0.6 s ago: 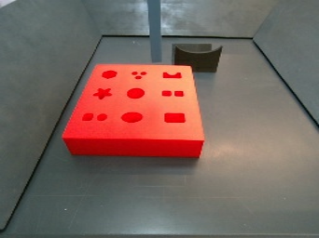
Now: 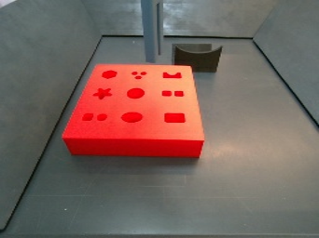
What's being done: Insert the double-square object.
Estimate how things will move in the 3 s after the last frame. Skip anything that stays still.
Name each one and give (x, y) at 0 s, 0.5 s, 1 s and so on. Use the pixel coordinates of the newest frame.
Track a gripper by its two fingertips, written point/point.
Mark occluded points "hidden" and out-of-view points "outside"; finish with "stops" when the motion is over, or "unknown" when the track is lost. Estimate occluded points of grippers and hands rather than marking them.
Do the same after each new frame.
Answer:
blue-gray double-square peg: (152, 17) (161, 28) (171, 39) (168, 53) (171, 55) (176, 55) (170, 72)
gripper: outside outside (180, 20)/(165, 13) (172, 45)/(165, 36) (173, 45)/(171, 35) (178, 44)/(178, 35) (172, 66)/(172, 56)

